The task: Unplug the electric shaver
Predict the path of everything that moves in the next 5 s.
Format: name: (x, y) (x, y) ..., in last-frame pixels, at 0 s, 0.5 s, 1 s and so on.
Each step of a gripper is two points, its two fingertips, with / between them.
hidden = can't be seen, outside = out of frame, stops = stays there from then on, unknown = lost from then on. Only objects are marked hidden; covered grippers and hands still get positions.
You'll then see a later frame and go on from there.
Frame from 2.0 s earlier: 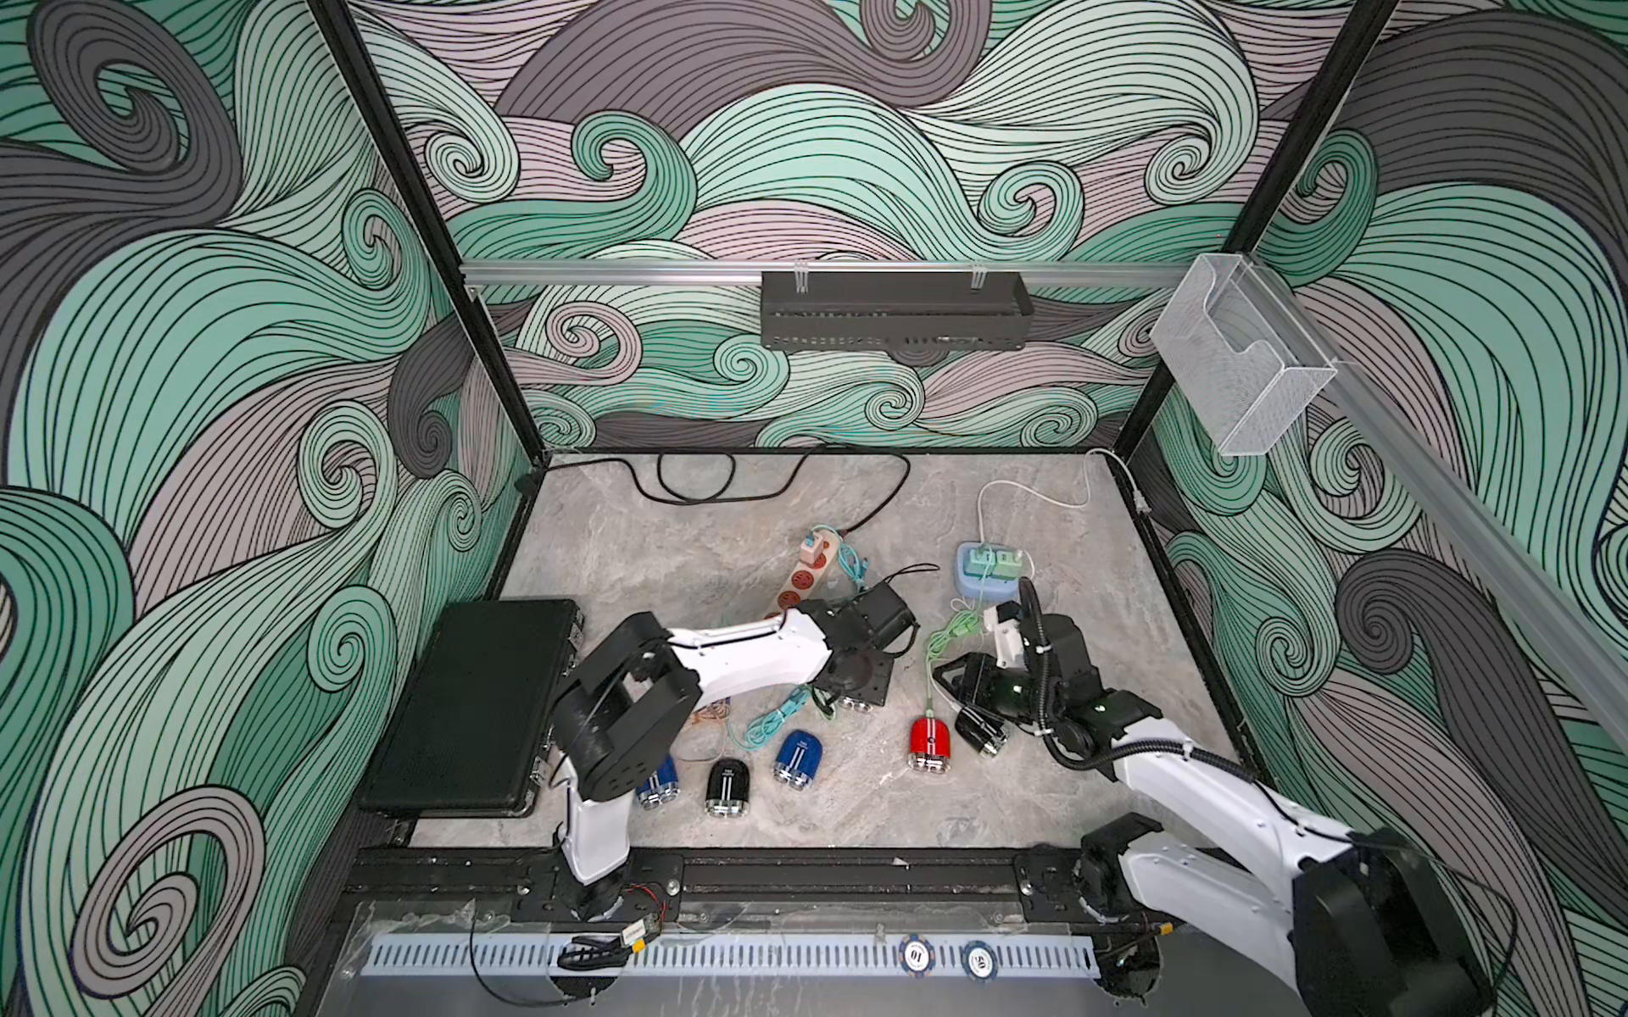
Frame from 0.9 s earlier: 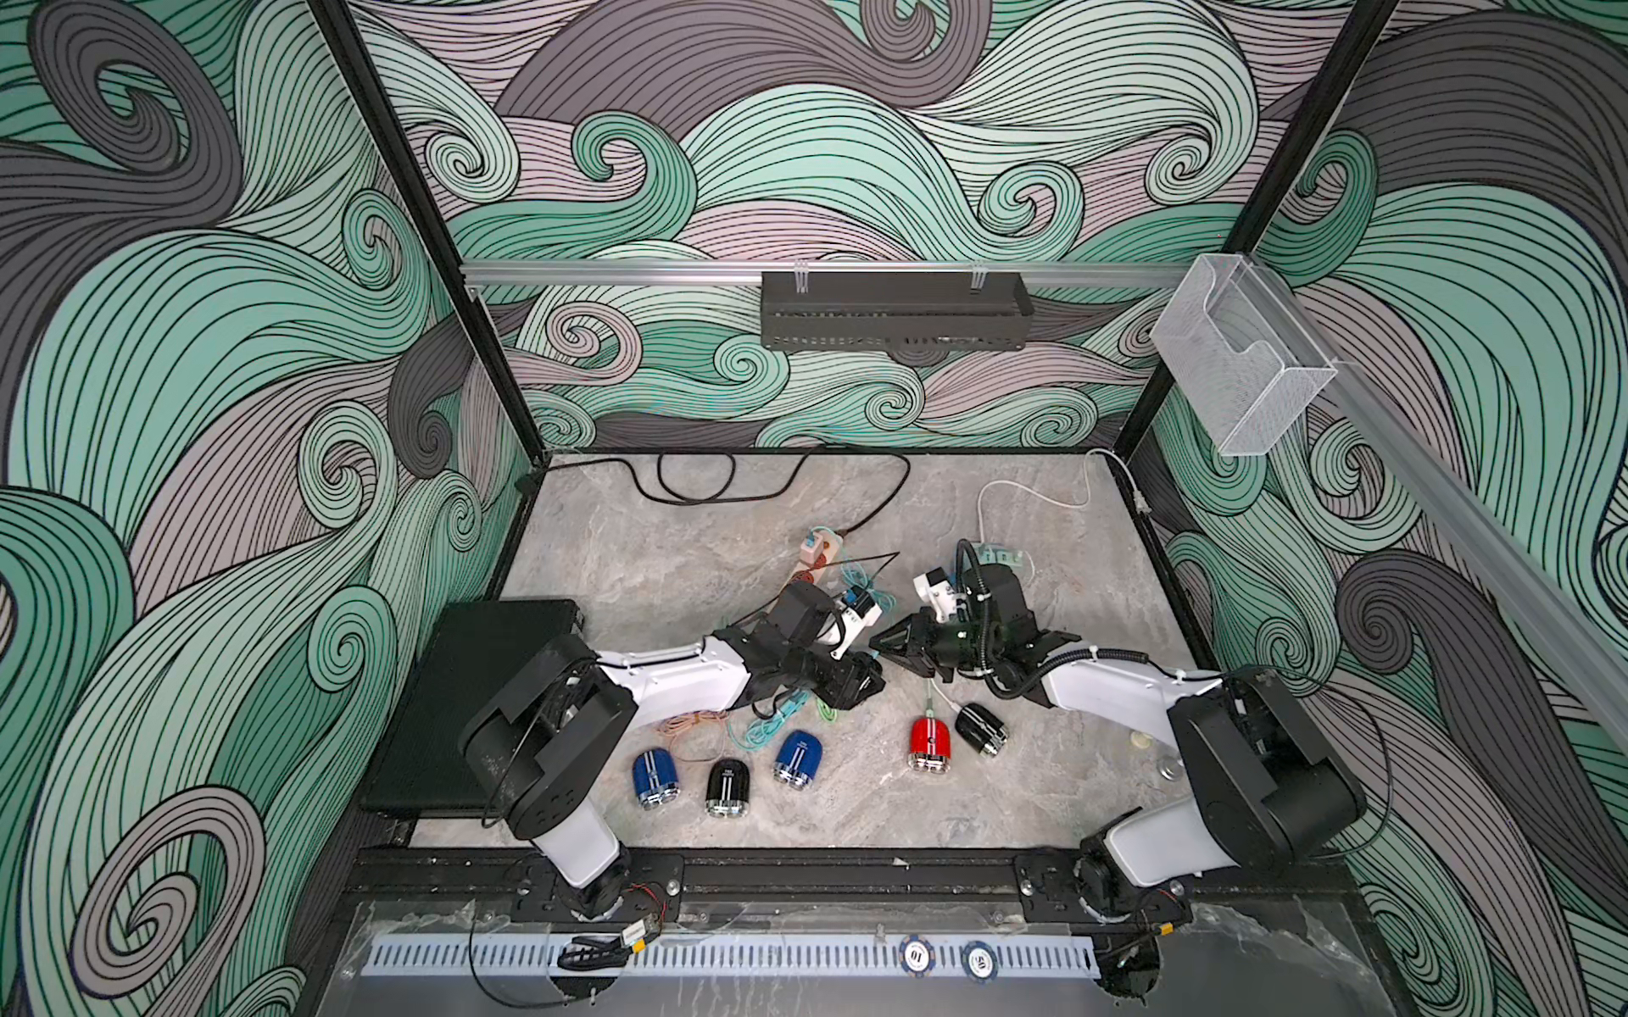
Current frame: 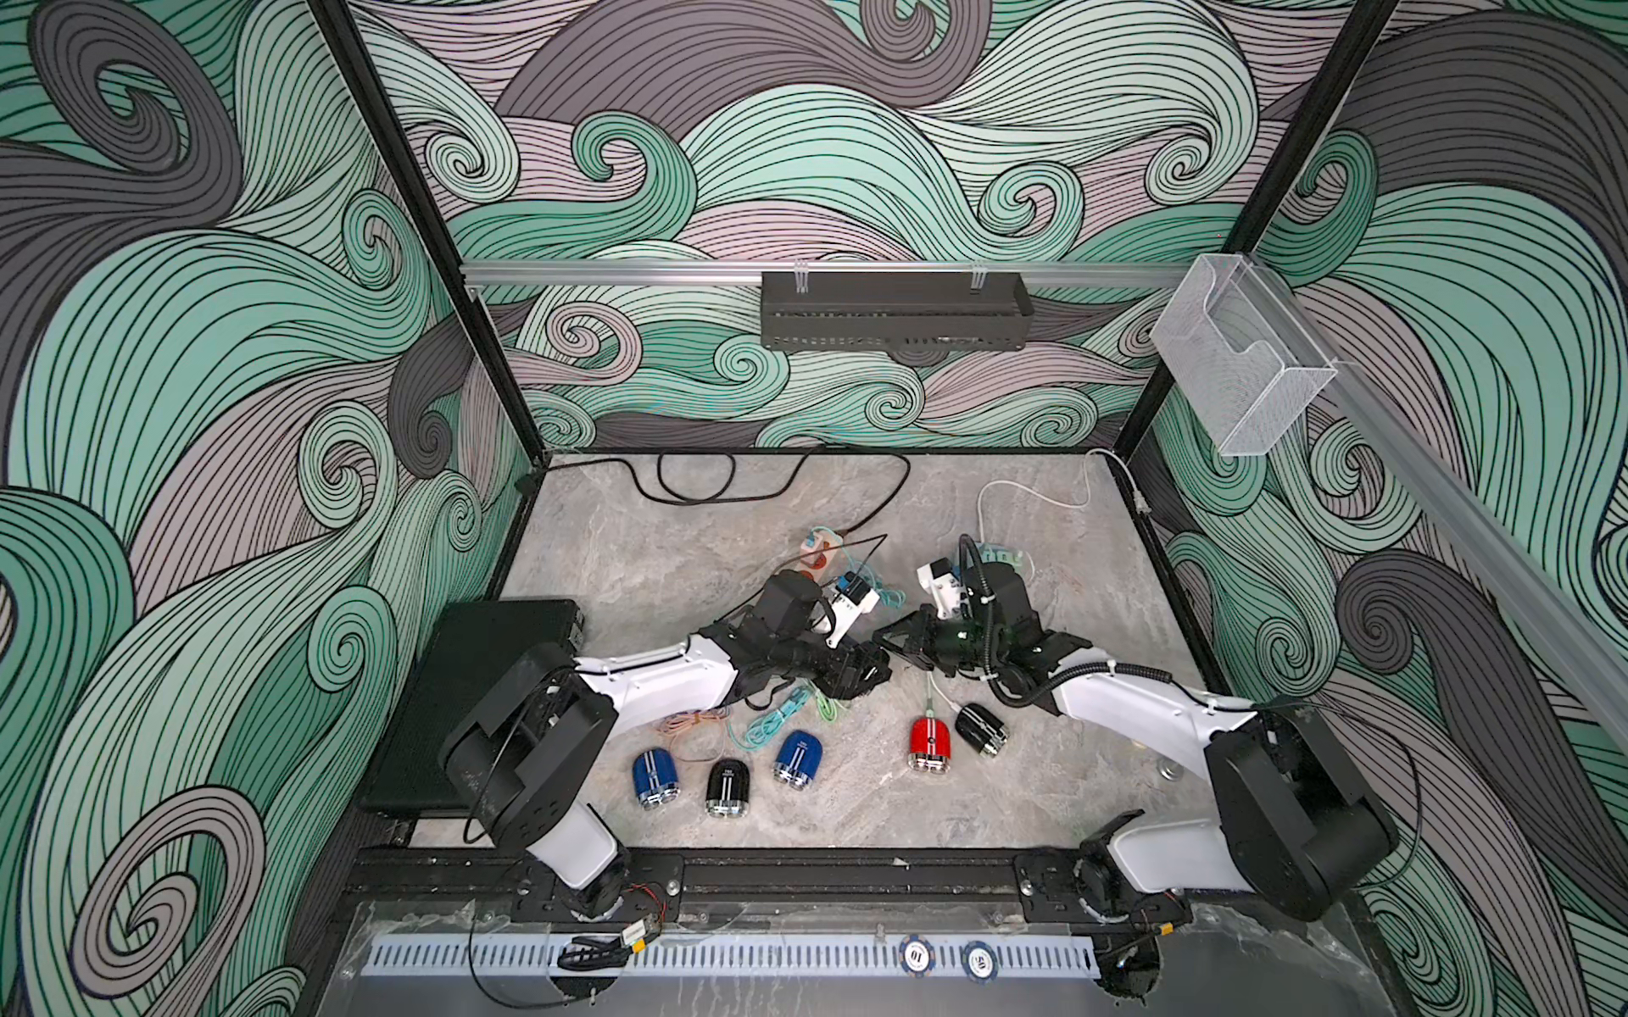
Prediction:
black electric shaver: (865, 666) (870, 664) (856, 698) (857, 730) (856, 750) (851, 763) stops
teal charging cable: (875, 590) (880, 587) (896, 565) (888, 570) (886, 577) (880, 587) (857, 596) stops
robot's left gripper: (864, 657)/(886, 675) (870, 655)/(890, 674) (854, 693)/(876, 714) (853, 720)/(879, 741) (847, 751)/(877, 773) (839, 721)/(884, 753) (774, 623)/(820, 634) (772, 553)/(809, 558) (786, 548)/(814, 556) (802, 544)/(821, 549) (808, 551)/(820, 556)
robot's right gripper: (876, 636)/(877, 636) (883, 632)/(884, 633) (920, 584)/(921, 585) (910, 604)/(912, 604) (909, 617)/(910, 618) (896, 631)/(897, 631) (849, 649)/(852, 649) (849, 641)/(868, 645) (877, 637)/(896, 640) (883, 645)/(902, 648) (879, 580)/(895, 592)

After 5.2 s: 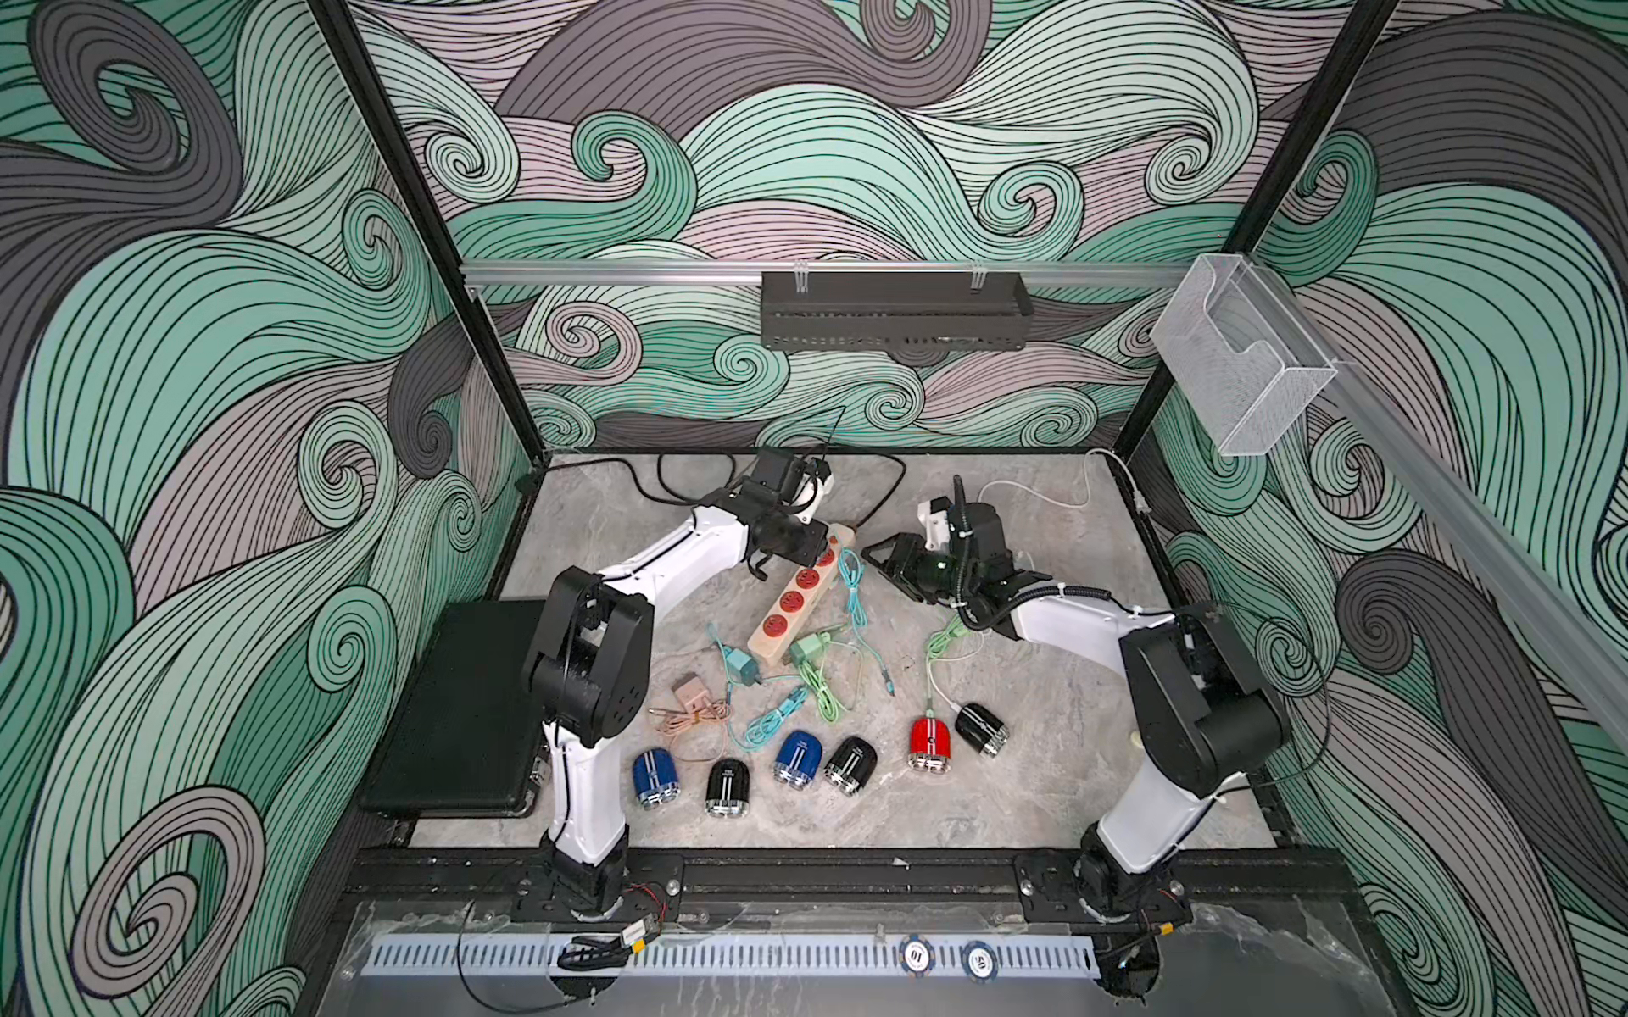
teal charging cable: (852, 592) (859, 592) (864, 588) (858, 587) (859, 592) (855, 598) (857, 605) (852, 638) stops
robot's left gripper: (811, 541)/(824, 546) (819, 549)/(831, 554) (825, 543)/(836, 548) (817, 543)/(827, 547) (825, 547)/(836, 553) (831, 540)/(842, 549) (845, 548)/(855, 558) (840, 579)/(850, 590) stops
robot's right gripper: (863, 552)/(878, 567) (855, 530)/(869, 547) (852, 524)/(860, 536) (853, 528)/(858, 537) (860, 532)/(866, 541) (875, 539)/(882, 548) (869, 529)/(874, 539) (822, 512)/(829, 521) (807, 519)/(816, 533) (813, 536)/(827, 555) (837, 539)/(854, 560)

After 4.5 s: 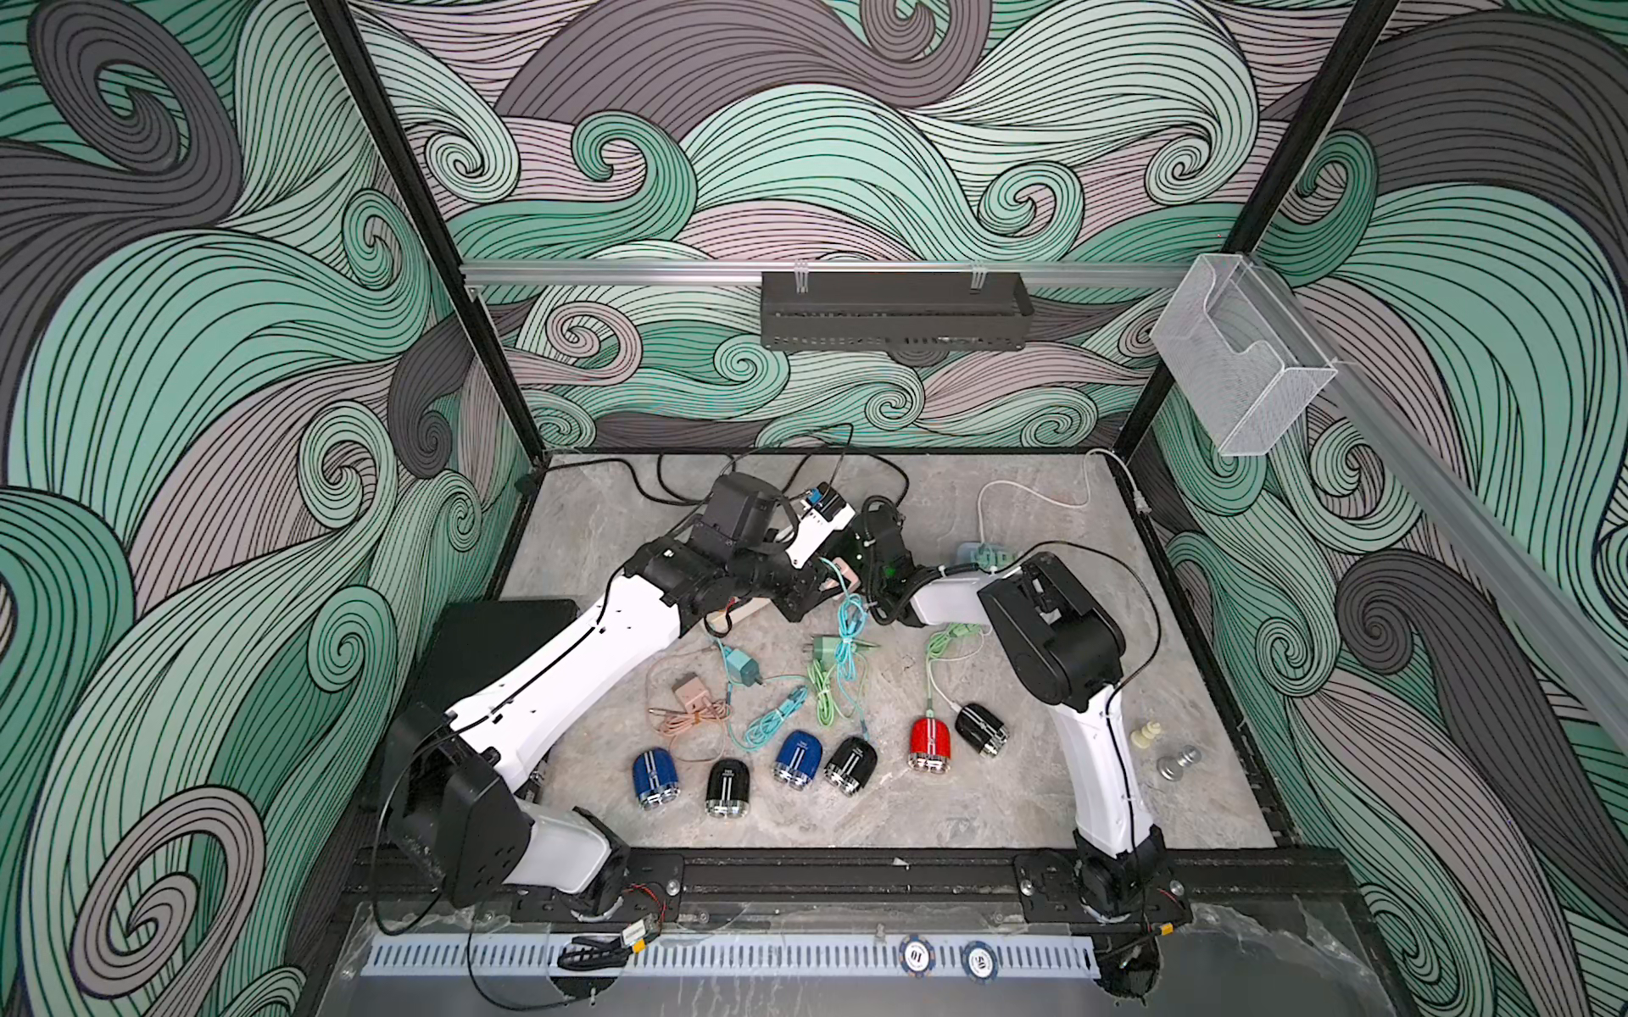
robot's left gripper: (836, 574)/(846, 585) (836, 574)/(846, 585) (846, 570)/(857, 580) (852, 603)/(864, 611) (844, 603)/(877, 623) (793, 603)/(849, 623) (749, 612)/(809, 619) (769, 638)/(826, 645) (858, 682)/(911, 689) (891, 705)/(945, 716) (900, 732)/(954, 747)
robot's right gripper: (812, 534)/(826, 553) (835, 539)/(852, 560) (865, 552)/(886, 565) (916, 599)/(940, 605) (904, 647)/(917, 649) (862, 681)/(878, 681) (811, 646)/(825, 648) (845, 635)/(862, 635) (953, 662)/(983, 664) (1005, 685)/(1032, 689) (1013, 692)/(1040, 697)

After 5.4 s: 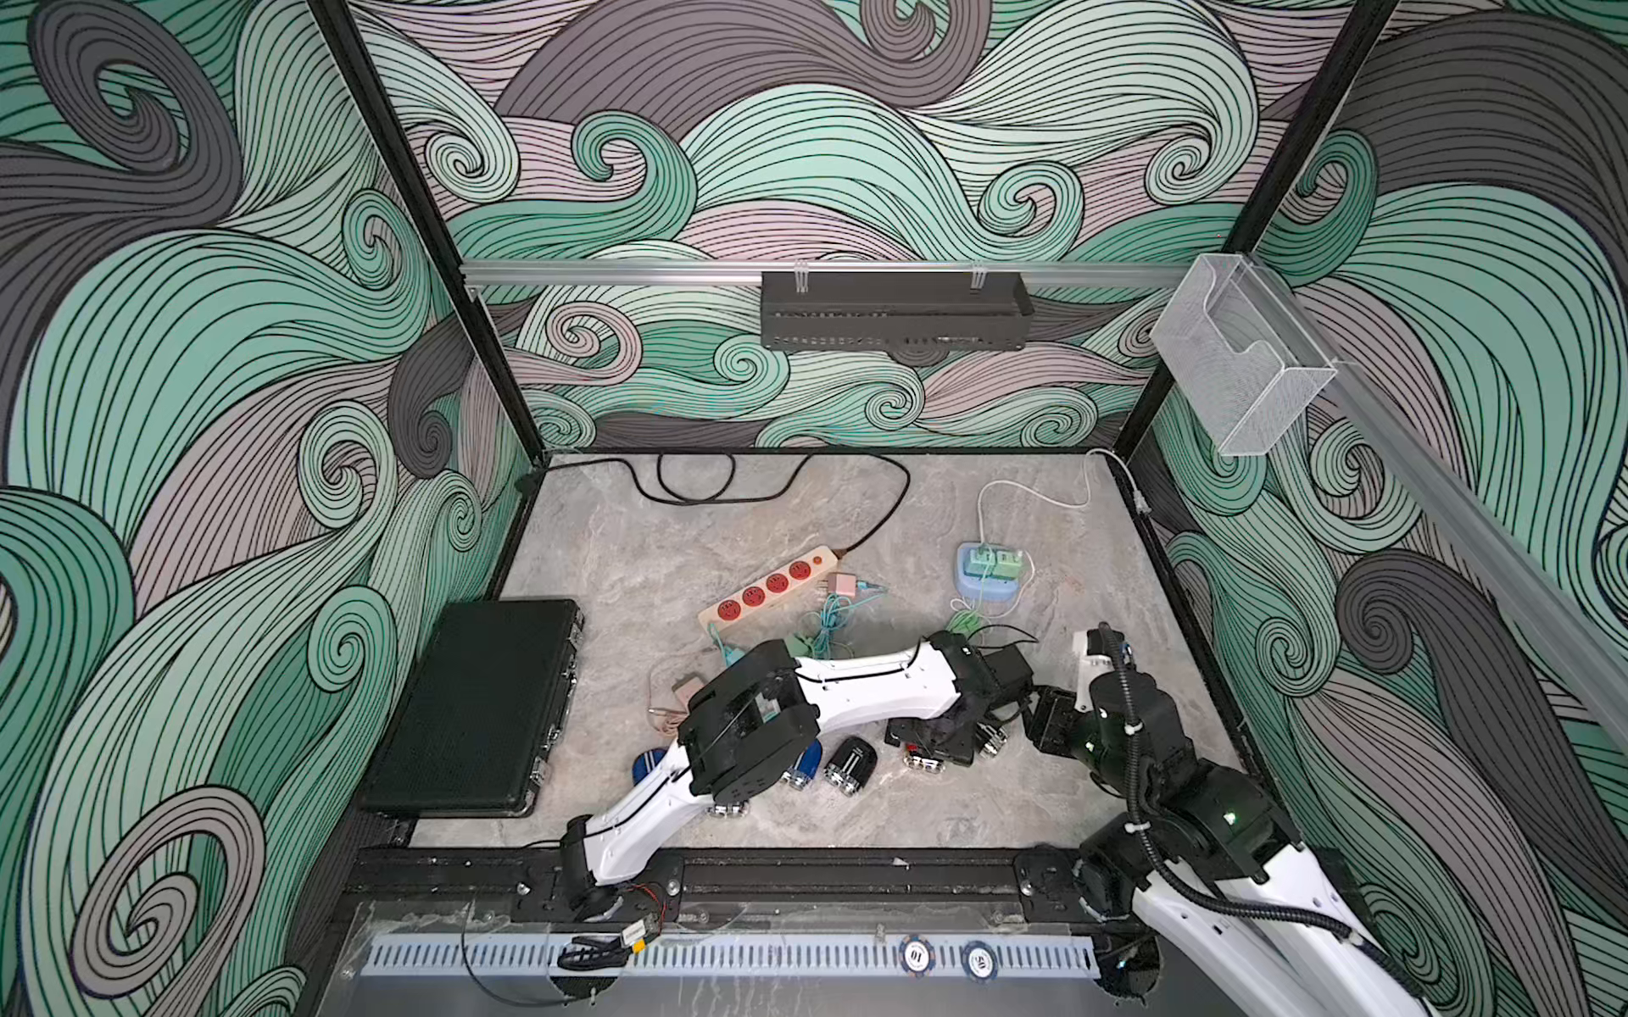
red electric shaver: (926, 742) (911, 740) hidden hidden (876, 672) (881, 666) (900, 671) (887, 707) (909, 747) hidden hidden
light green charging cable: (961, 628) (956, 626) (918, 603) hidden hidden hidden hidden hidden (987, 625) stops
robot's left gripper: (900, 740)/(946, 753) (883, 732)/(918, 744) (855, 665)/(886, 678) (869, 664)/(893, 684) (871, 664)/(895, 685) (876, 657)/(898, 679) (894, 662)/(914, 687) (880, 707)/(901, 728) (903, 738)/(926, 767) (904, 753)/(928, 783) (902, 757)/(930, 791)
robot's right gripper: (1016, 691)/(1043, 697) (997, 697)/(1020, 700) (924, 674)/(938, 679) (890, 635)/(899, 640) (884, 637)/(889, 641) (893, 632)/(894, 633) (916, 636)/(918, 637) (952, 596)/(953, 597) (966, 634)/(967, 635) (979, 650)/(981, 651) (981, 652)/(982, 652)

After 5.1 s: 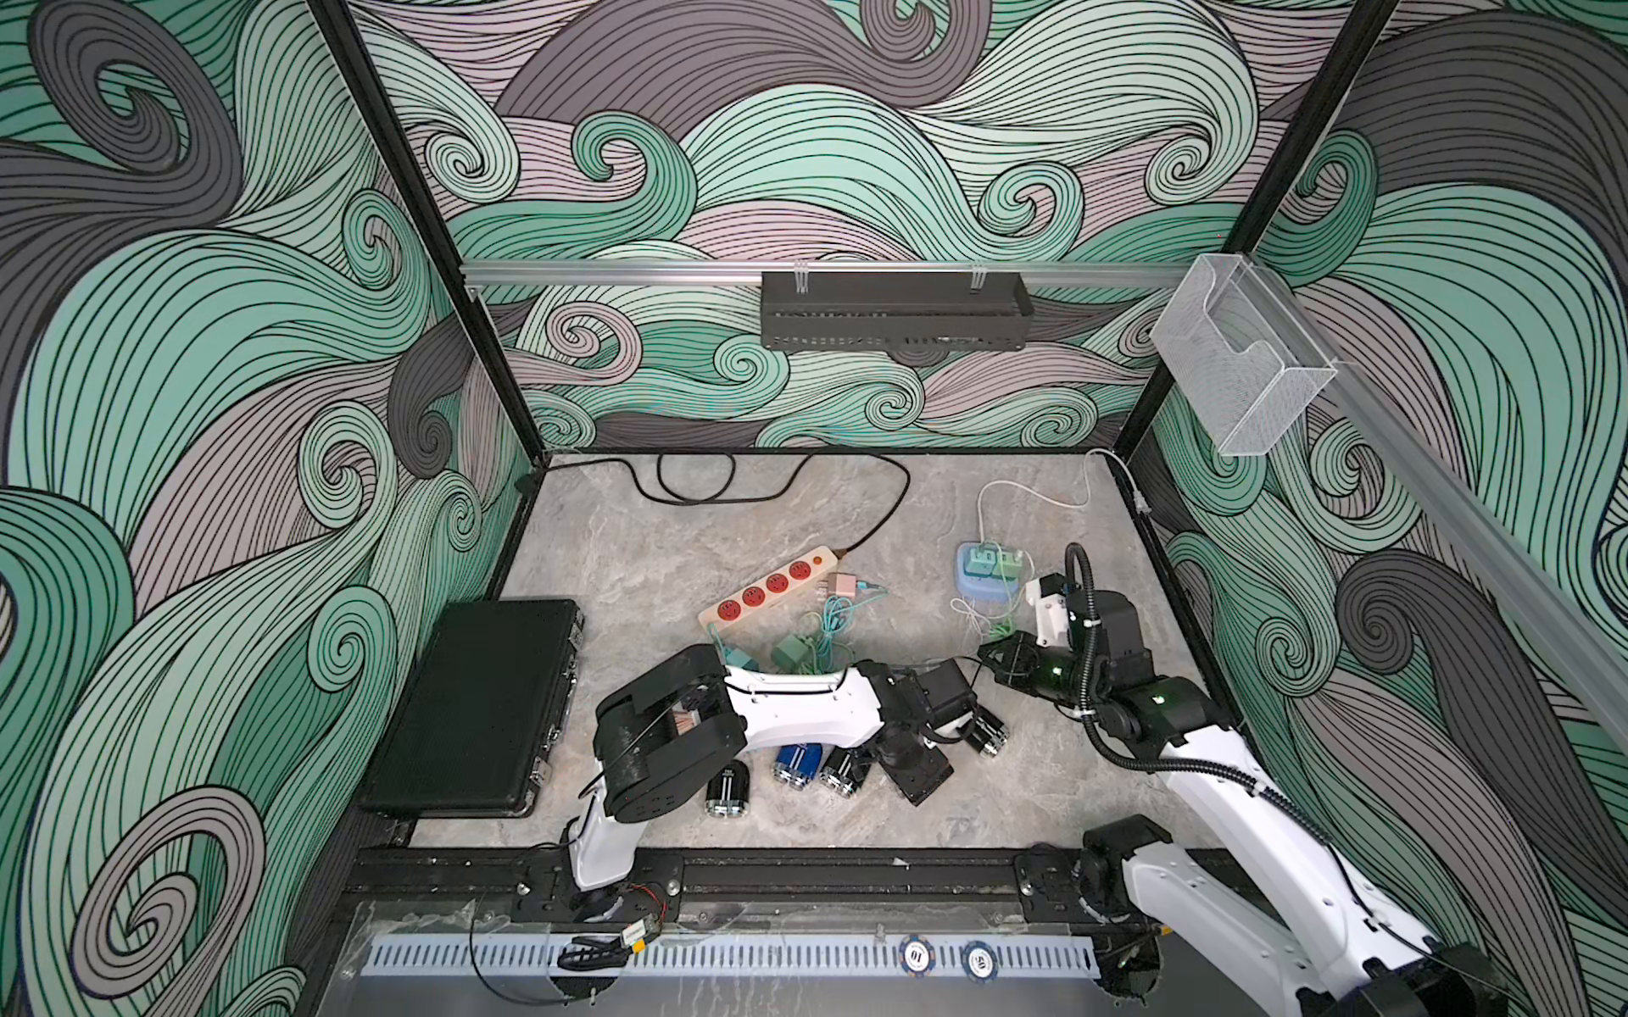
light green charging cable: (992, 625) (981, 625) hidden hidden (933, 617) stops
robot's left gripper: (901, 755)/(931, 792) (902, 711)/(944, 756) (845, 642)/(892, 672) (840, 626)/(885, 650) (860, 602)/(900, 629) (899, 543)/(928, 572) (935, 534)/(953, 560) (969, 542)/(984, 565) (990, 555)/(1001, 573) (992, 568)/(1004, 584) (989, 587)/(998, 601)
robot's right gripper: (981, 652)/(982, 653) (957, 651)/(959, 651) (900, 637)/(901, 638) (877, 631)/(888, 636) (907, 621)/(925, 627) (989, 612)/(1008, 620) (1019, 617)/(1039, 627) (1025, 626)/(1045, 637) stops

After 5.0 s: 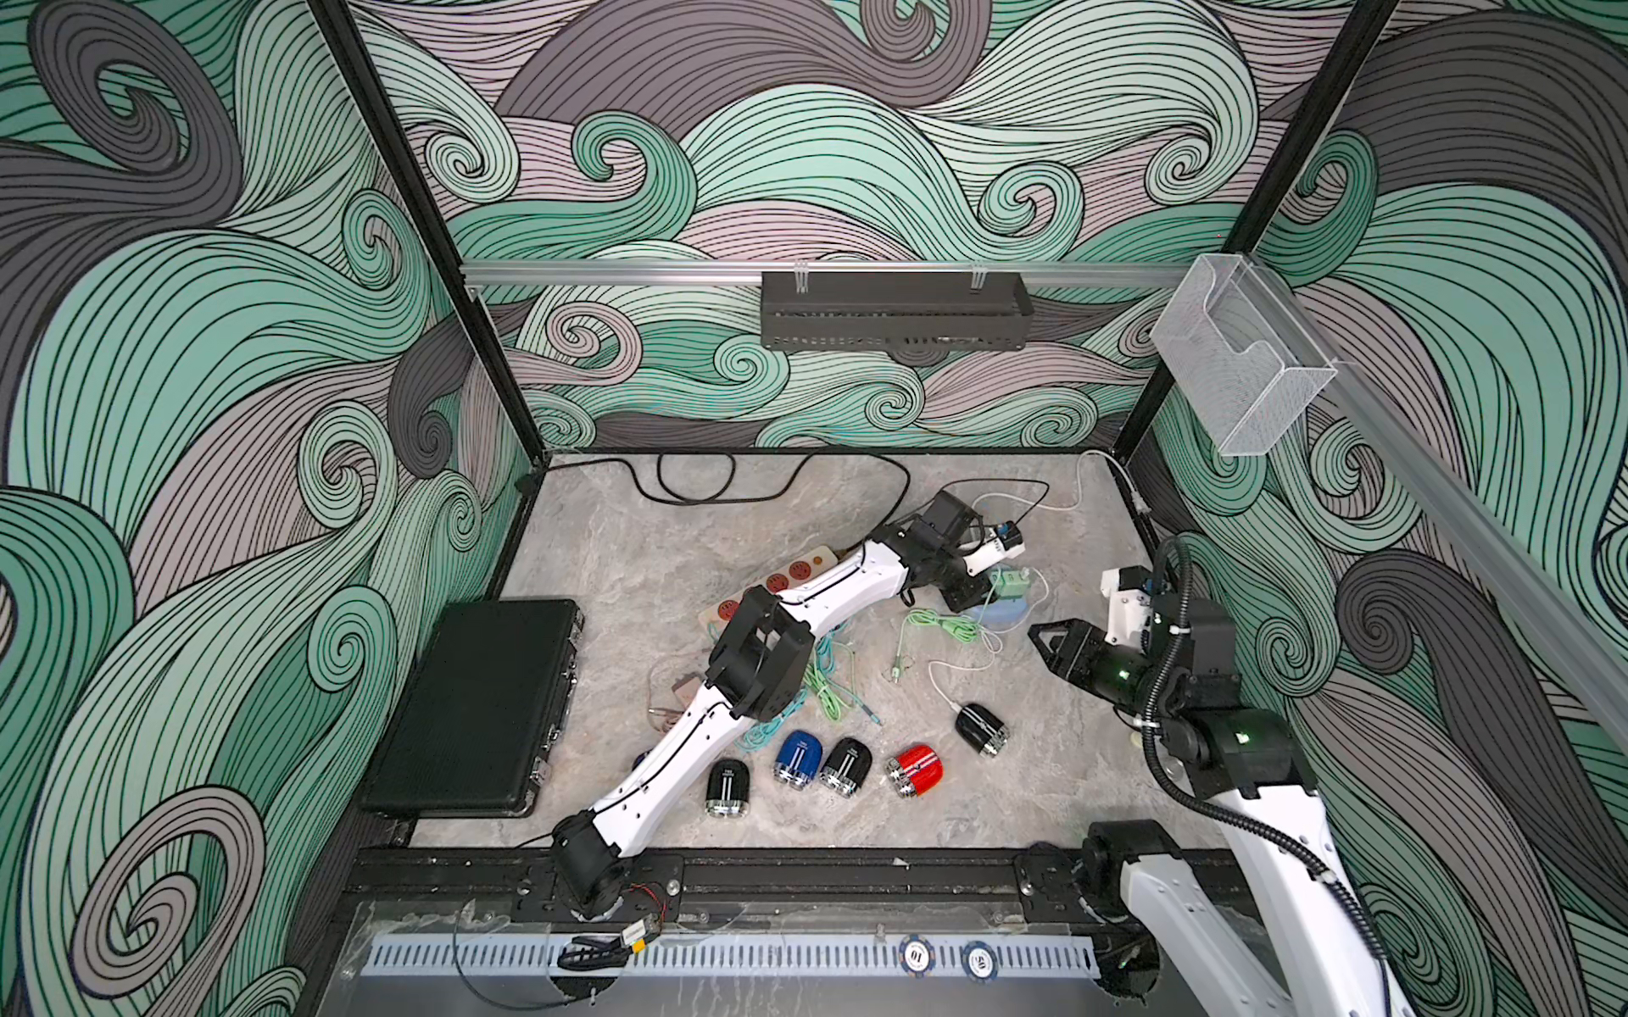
light green charging cable: (939, 625) (944, 627) (949, 632) (944, 635) (946, 633) (939, 623) (931, 613) (927, 633) (924, 653) (921, 669) (919, 669)
light blue socket block: (997, 600) (988, 597) (969, 591) (956, 592) (954, 592) (954, 595) (954, 597) (942, 587) (930, 576) stops
green charger plug: (992, 582) (980, 581) (955, 575) (941, 577) (939, 577) (936, 566) (933, 554) hidden hidden hidden hidden
robot's left gripper: (989, 586)/(998, 601) (976, 597)/(983, 608) (946, 576)/(957, 585) (943, 581)/(954, 588) (949, 578)/(960, 586) (944, 563)/(955, 568) (937, 557)/(949, 564) (906, 600)/(919, 609) (888, 639)/(900, 649) (877, 640)/(893, 651) (864, 636)/(894, 656)
robot's right gripper: (1031, 631)/(1049, 641) (1018, 645)/(1034, 655) (983, 614)/(992, 635) (979, 584)/(985, 608) (970, 578)/(975, 598) (975, 593)/(978, 606) (970, 593)/(973, 606) (961, 566)/(965, 579) (941, 558)/(945, 574) (943, 562)/(951, 584) (955, 590)/(966, 609)

